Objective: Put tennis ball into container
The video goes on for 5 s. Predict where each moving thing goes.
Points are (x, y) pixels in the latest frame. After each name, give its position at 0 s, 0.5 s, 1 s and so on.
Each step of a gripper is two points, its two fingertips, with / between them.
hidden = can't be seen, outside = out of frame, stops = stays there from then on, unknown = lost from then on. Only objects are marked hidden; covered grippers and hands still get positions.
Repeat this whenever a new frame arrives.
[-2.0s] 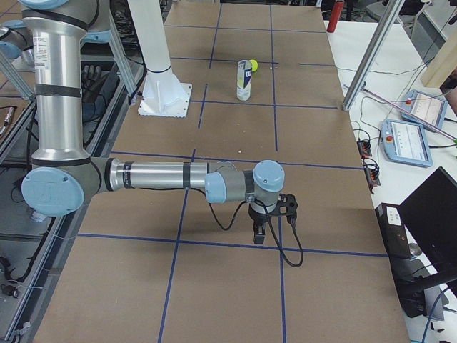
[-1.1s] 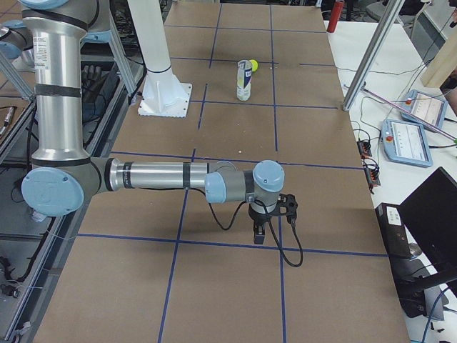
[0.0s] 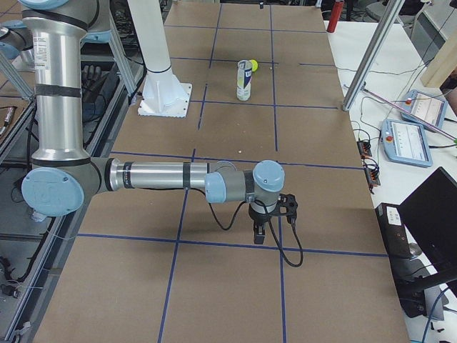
yellow tennis ball: (252, 66) (252, 66) (252, 66) (252, 66) (252, 66) (252, 66) (251, 60) (250, 52) (249, 49) (247, 53) (246, 57)
left gripper: (261, 9)/(261, 6) (260, 29)/(257, 25) (258, 49)/(252, 43) (257, 61)/(250, 54) (256, 65)/(250, 58) (256, 68)/(249, 62) (255, 63)/(248, 58) (255, 54)/(245, 49) (254, 51)/(244, 45) (253, 55)/(243, 50) (251, 60)/(241, 54)

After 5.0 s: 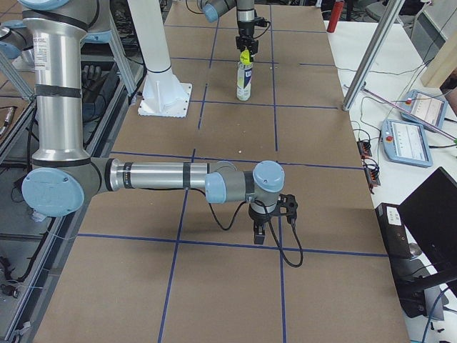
yellow tennis ball: (246, 57) (245, 58) (245, 58) (245, 62) (245, 66) (245, 70) stops
left gripper: (251, 60)/(241, 54) (251, 61)/(241, 54) (251, 61)/(240, 54) (254, 53)/(246, 47) (257, 44)/(253, 39) (260, 35)/(259, 32) outside outside outside outside outside

